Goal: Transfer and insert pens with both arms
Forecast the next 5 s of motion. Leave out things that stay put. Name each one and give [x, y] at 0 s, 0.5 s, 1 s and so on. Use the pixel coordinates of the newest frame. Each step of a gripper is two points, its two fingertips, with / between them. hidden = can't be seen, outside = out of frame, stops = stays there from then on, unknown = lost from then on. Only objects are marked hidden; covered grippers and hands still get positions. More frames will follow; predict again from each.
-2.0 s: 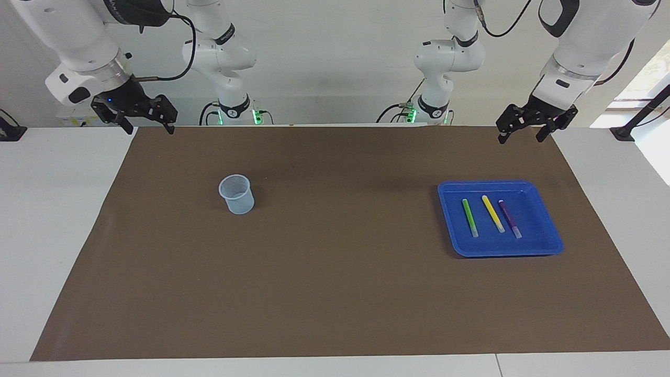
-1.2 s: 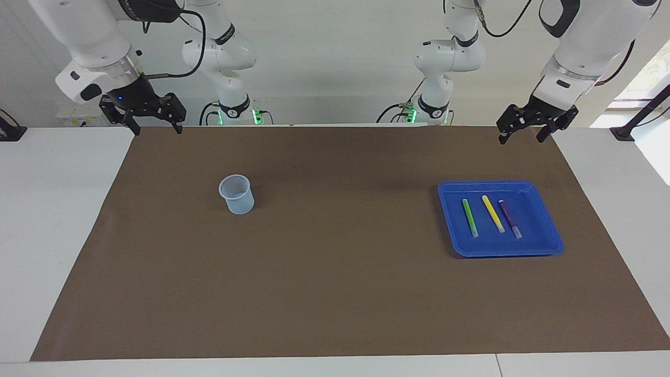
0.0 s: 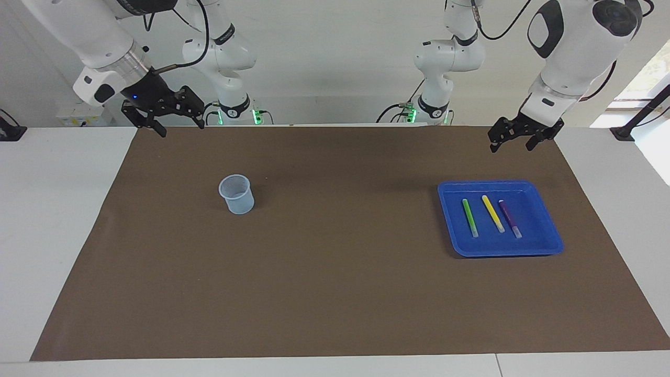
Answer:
purple pen: [510, 219] [510, 219] [510, 219] [510, 219] [510, 219] [509, 219] [511, 218] [508, 196] [477, 161] [442, 144] [416, 137]
robot's left gripper: [494, 152]/[527, 149] [510, 186]/[538, 183] [505, 219]/[531, 215] [504, 222]/[524, 219] [504, 222]/[519, 221] [509, 223]/[513, 222] [514, 219]/[518, 219] [517, 198]/[521, 197] [482, 164]/[485, 161] [426, 145]/[427, 141] [407, 142]/[407, 137]
robot's right gripper: [169, 134]/[204, 125] [223, 128]/[254, 116] [281, 133]/[309, 121] [307, 133]/[334, 123] [331, 136]/[358, 125] [370, 126]/[396, 117] [371, 129]/[397, 120] [370, 131]/[395, 121] [357, 144]/[384, 130] [371, 136]/[399, 120] [379, 130]/[408, 113]

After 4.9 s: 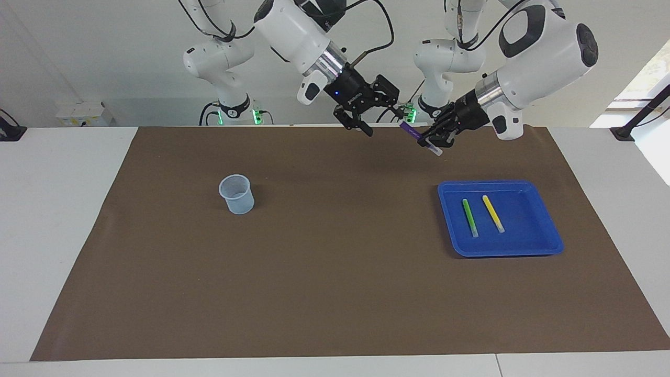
purple pen: [420, 138] [404, 133] [400, 130] [400, 130] [400, 130] [400, 130] [400, 130] [400, 130] [395, 134] [367, 145] [286, 164]
robot's left gripper: [409, 144]/[410, 139] [403, 137]/[403, 132] [401, 135]/[401, 130] [400, 133]/[400, 129] [400, 134]/[401, 129] [401, 135]/[401, 130] [401, 135]/[401, 130] [401, 135]/[401, 130] [401, 139]/[401, 126] [406, 144]/[405, 118] [414, 151]/[415, 128]
robot's right gripper: [379, 130]/[408, 113] [378, 131]/[407, 114] [385, 131]/[404, 120] [393, 129]/[393, 129] [391, 130]/[396, 127] [386, 127]/[408, 115] [395, 124]/[400, 122] [395, 125]/[400, 122] [392, 127]/[397, 124] [344, 147]/[349, 145] [260, 161]/[266, 159]

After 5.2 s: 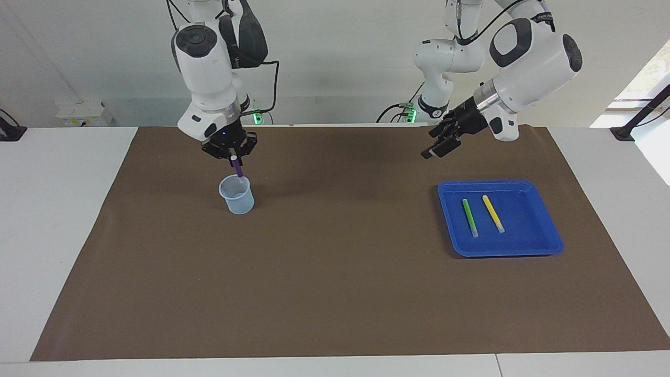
purple pen: [239, 173] [227, 176] [235, 192] [238, 197] stops
yellow pen: [493, 214] [493, 214] [493, 214] [493, 214] [493, 214] [495, 214] [496, 210] [494, 192] [434, 160] [416, 152] [399, 144]
robot's left gripper: [425, 156]/[432, 136] [478, 168]/[494, 155] [497, 203]/[522, 197] [495, 221]/[520, 220] [490, 221]/[509, 221] [497, 221]/[502, 221] [499, 219]/[504, 219] [488, 191]/[491, 188] [440, 169]/[441, 165] [411, 155]/[412, 150] [403, 154]/[404, 149]
robot's right gripper: [234, 165]/[240, 164] [222, 172]/[228, 171] [225, 178]/[235, 177] [236, 170]/[266, 165] [271, 158]/[291, 153] [321, 150]/[339, 146] [347, 138]/[366, 134] [355, 140]/[375, 136] [367, 133]/[387, 127] [377, 136]/[398, 127] [388, 136]/[407, 127]

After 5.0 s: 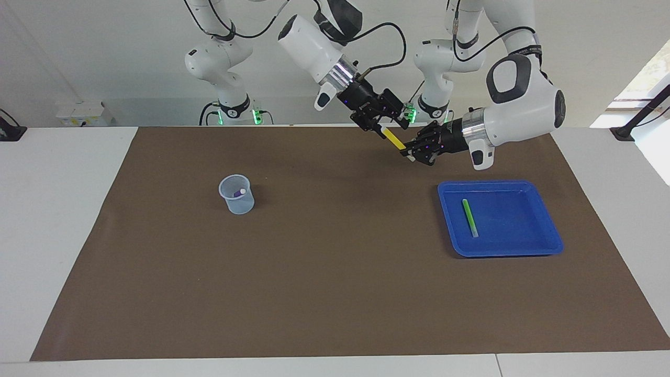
yellow pen: [398, 143] [401, 145] [401, 147] [386, 153] [311, 165] [238, 174] [230, 178] [234, 187] stops
green pen: [470, 218] [470, 218] [470, 218] [470, 218] [470, 218] [470, 218] [470, 218] [470, 218] [470, 218] [470, 215] [467, 195]
robot's left gripper: [403, 153]/[404, 149] [405, 155]/[406, 150] [407, 156]/[408, 151] [409, 164]/[413, 141] [423, 169]/[440, 157] [440, 188]/[468, 184] [466, 207]/[495, 207] [462, 220]/[486, 220] [462, 221]/[478, 222] [467, 221]/[472, 221] [469, 199]/[473, 198]
robot's right gripper: [388, 136]/[407, 127] [392, 139]/[405, 133] [393, 141]/[398, 139] [359, 156]/[364, 155] [258, 159]/[264, 158] [224, 167]/[231, 166] [224, 174]/[230, 173] [225, 179]/[235, 177] [231, 173]/[262, 164] [282, 164]/[309, 156] [336, 149]/[363, 142]

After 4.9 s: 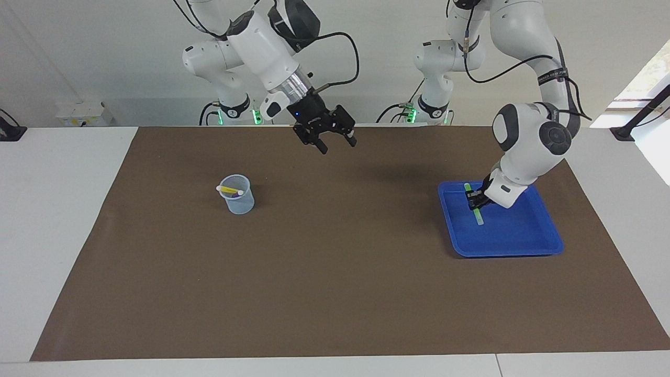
green pen: [473, 204] [441, 170] [409, 153] [397, 151] [390, 150] [390, 150] [390, 151] [352, 157] [255, 160] [228, 170] [229, 175]
robot's left gripper: [472, 207]/[477, 207] [442, 172]/[445, 169] [407, 159]/[408, 155] [395, 157]/[395, 153] [391, 156]/[391, 151] [392, 157]/[392, 153] [390, 159]/[390, 152] [390, 166]/[392, 142] [389, 167]/[392, 144] [393, 169]/[394, 146] [414, 177]/[416, 155]
robot's right gripper: [328, 152]/[355, 144] [350, 152]/[377, 145] [359, 148]/[384, 143] [372, 139]/[397, 132] [375, 143]/[393, 138] [379, 144]/[386, 142] [378, 146]/[383, 144] [329, 158]/[335, 156] [248, 157]/[254, 155] [218, 162]/[224, 161] [221, 167]/[227, 166]

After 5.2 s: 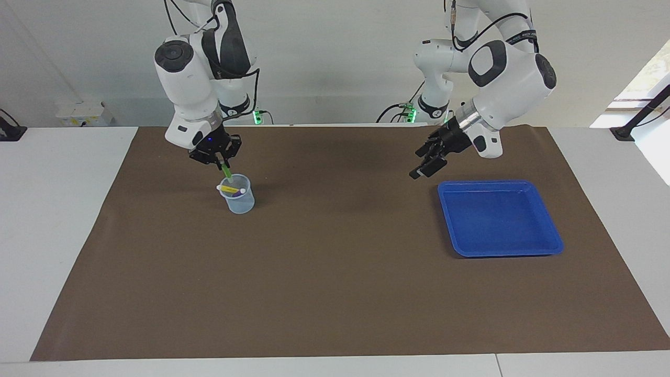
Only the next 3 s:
robot's left gripper: [416, 174]/[427, 157] [448, 166]/[474, 156] [475, 141]/[510, 141] [490, 144]/[526, 145] [486, 140]/[521, 142] stops
robot's right gripper: [222, 170]/[228, 168] [221, 173]/[234, 170] [194, 161]/[230, 152] [149, 113]/[189, 110] [142, 118]/[183, 116] [135, 122]/[174, 121] [136, 122]/[176, 121]

